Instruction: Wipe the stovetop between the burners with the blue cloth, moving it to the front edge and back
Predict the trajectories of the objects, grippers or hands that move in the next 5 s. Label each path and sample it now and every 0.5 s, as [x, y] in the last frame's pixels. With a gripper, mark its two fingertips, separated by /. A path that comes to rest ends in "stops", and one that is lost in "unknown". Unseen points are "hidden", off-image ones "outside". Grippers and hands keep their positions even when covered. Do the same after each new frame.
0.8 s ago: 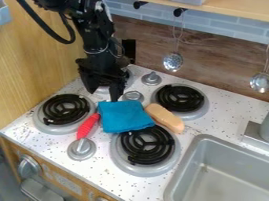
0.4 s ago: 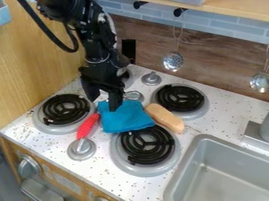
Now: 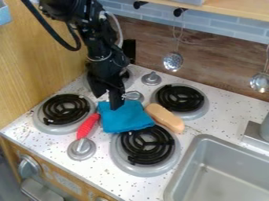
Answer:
blue cloth: [124, 117] [124, 117] [124, 117] [124, 117] [124, 117] [122, 116] [109, 124] [103, 131] [99, 149] [92, 168] [90, 175]
red-handled spoon: [93, 120] [93, 120] [93, 120] [93, 120] [93, 120] [93, 120] [89, 121] stops
black robot gripper: [98, 97]/[114, 110] [99, 98]/[115, 111] [101, 99]/[115, 113] [103, 100]/[116, 114] [109, 107]/[120, 121] [114, 115]/[120, 123] [100, 128]/[104, 135] [93, 139]/[98, 146] [89, 160]/[94, 167] [84, 178]/[90, 185] [82, 183]/[90, 189]

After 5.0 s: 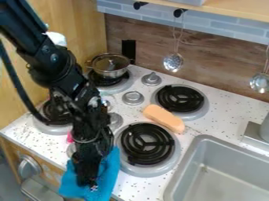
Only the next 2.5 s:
blue cloth: [90, 175] [107, 134] [113, 123] [117, 117] [114, 113] [110, 111]
black robot gripper: [82, 183]/[90, 189] [100, 137]/[103, 143] [106, 124]/[109, 130] [109, 118]/[113, 124] [103, 109]/[113, 116] [98, 100]/[118, 107]

